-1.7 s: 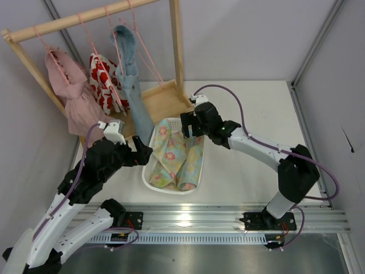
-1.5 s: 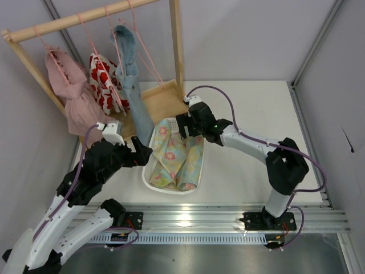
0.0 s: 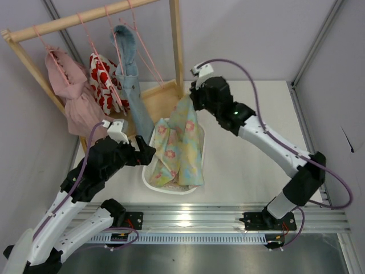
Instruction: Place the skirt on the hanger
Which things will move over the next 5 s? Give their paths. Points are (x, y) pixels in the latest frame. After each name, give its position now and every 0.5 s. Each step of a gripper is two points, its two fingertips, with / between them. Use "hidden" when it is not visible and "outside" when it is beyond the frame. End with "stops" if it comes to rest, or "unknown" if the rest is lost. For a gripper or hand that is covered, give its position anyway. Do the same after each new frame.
pastel floral skirt: (180, 148) (215, 119) (245, 118) (246, 121) (243, 117) (243, 119) (231, 122) (223, 113) (240, 90) (251, 122) (270, 152)
robot's left gripper: (135, 148)/(155, 149) (147, 135)/(165, 139) (185, 127)/(200, 136) (217, 126)/(232, 138) (222, 120)/(235, 135) (230, 130)/(233, 133) (215, 119)/(215, 119) (207, 81)/(207, 81) (219, 72)/(219, 72) (236, 102)/(236, 102) (241, 153)/(241, 153)
robot's right gripper: (192, 95)/(192, 95) (248, 41)/(248, 41) (256, 53)/(256, 53) (253, 69)/(253, 69) (259, 69)/(259, 69) (261, 68)/(261, 68) (274, 66)/(274, 66) (273, 43)/(273, 43) (294, 31)/(294, 31) (298, 73)/(298, 73) (317, 99)/(317, 99)

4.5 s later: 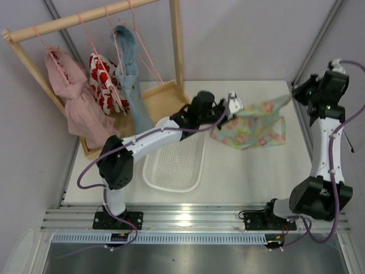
pastel floral skirt: (252, 126) (272, 154) (273, 160) (260, 151) (253, 146) stops
robot's left gripper: (237, 118)/(237, 118) (241, 146)/(241, 146) (246, 138)/(246, 138) (236, 107)/(242, 110) (219, 86)/(234, 91) (231, 152)/(234, 154) (224, 168)/(224, 168) (220, 171)/(220, 171) (223, 177)/(223, 177) (220, 180)/(220, 180) (219, 179)/(219, 179)
robot's right gripper: (294, 90)/(294, 90) (323, 94)/(323, 94) (320, 97)/(320, 97) (280, 105)/(281, 105) (268, 68)/(287, 77) (270, 144)/(277, 150) (274, 164)/(275, 165) (284, 166)/(284, 166) (282, 143)/(282, 143) (274, 143)/(274, 143) (279, 142)/(279, 142)

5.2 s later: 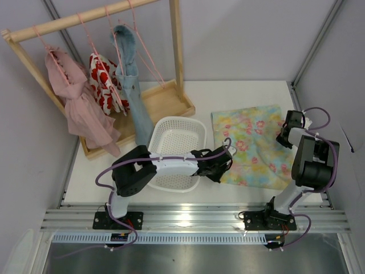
pastel floral skirt: (254, 148) (254, 148) (254, 148) (253, 147) (254, 148) (257, 149) (258, 150) (259, 150) (262, 147) (266, 145) (266, 145)
robot's left gripper: (219, 179)/(219, 179) (225, 174)/(225, 174) (225, 172)/(225, 172) (222, 175)/(222, 175) (221, 179)/(221, 179) (222, 178)/(222, 178) (226, 172)/(226, 172) (236, 163)/(236, 163) (237, 170)/(237, 170) (238, 168)/(240, 169) (212, 113)/(230, 122)
robot's right gripper: (283, 144)/(283, 144) (283, 140)/(286, 143) (284, 165)/(292, 177) (289, 169)/(293, 177) (296, 170)/(296, 170) (300, 171)/(303, 176) (284, 131)/(293, 140) (270, 147)/(271, 147) (279, 141)/(279, 142) (275, 127)/(282, 134) (276, 91)/(293, 101)

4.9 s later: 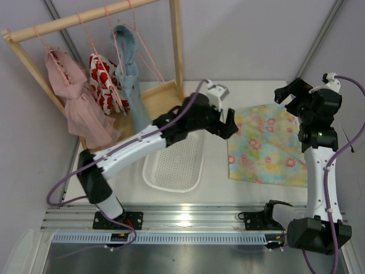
pink wire hanger: (143, 50) (143, 50) (143, 50) (143, 50) (142, 49) (143, 44) (146, 38) (159, 38) (176, 78) (188, 128) (182, 130)
robot's left gripper: (220, 120)/(237, 130) (171, 92)/(195, 94) (150, 78)/(173, 72) (145, 69)/(164, 63) (143, 66)/(157, 60) (151, 64)/(151, 64) (152, 59)/(152, 59) (166, 59)/(166, 59) (176, 113)/(176, 113) (181, 146)/(181, 146) (173, 148)/(173, 148)
robot's right gripper: (277, 90)/(294, 101) (266, 99)/(283, 107) (259, 102)/(277, 108) (258, 107)/(277, 112) (259, 108)/(278, 114) (260, 108)/(280, 114) (260, 107)/(280, 113) (259, 107)/(278, 114) (252, 119)/(271, 126) (230, 129)/(247, 132) (224, 119)/(240, 120)

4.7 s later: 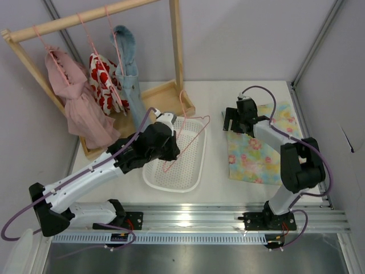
pink wire hanger: (185, 132) (179, 127) (177, 126) (178, 126) (190, 133) (200, 136) (208, 136) (216, 138) (218, 137) (220, 137) (223, 136)
robot's left gripper: (178, 151)/(178, 151) (172, 147)/(172, 147) (171, 145)/(171, 145) (172, 145)/(172, 145) (185, 153)/(185, 153) (192, 158)/(192, 158) (201, 156)/(201, 156) (210, 159)/(210, 159) (218, 155)/(218, 155) (219, 155)/(219, 155) (223, 153)/(223, 153)
robot's right gripper: (226, 127)/(242, 129) (224, 116)/(238, 117) (224, 115)/(235, 115) (230, 117)/(234, 117) (233, 119)/(233, 119) (235, 116)/(235, 116) (235, 118)/(235, 118) (235, 116)/(235, 116) (232, 118)/(234, 118) (225, 117)/(239, 117) (233, 128)/(246, 131)

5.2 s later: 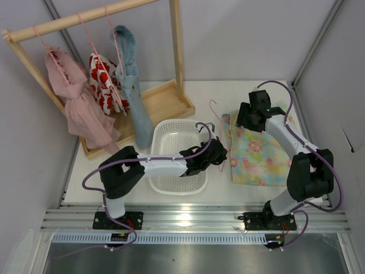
pink wire hanger: (225, 135) (225, 137) (226, 138) (226, 138) (226, 139) (226, 139) (227, 139) (227, 138) (227, 136) (228, 123) (199, 114)
robot's left gripper: (226, 151)/(226, 151) (226, 154)/(226, 154) (227, 155)/(227, 155) (228, 156)/(228, 156) (228, 156)/(228, 156) (228, 156)/(228, 156) (229, 156)/(229, 156) (229, 156)/(229, 156) (226, 155)/(226, 155) (224, 145)/(224, 145) (197, 137)/(197, 137)
robot's right gripper: (237, 125)/(250, 129) (234, 123)/(247, 127) (225, 118)/(235, 122) (222, 123)/(232, 127) (221, 127)/(231, 130) (219, 132)/(230, 132) (238, 118)/(250, 120) (234, 115)/(244, 114) (237, 116)/(246, 115) (247, 111)/(256, 114) (247, 116)/(256, 120)

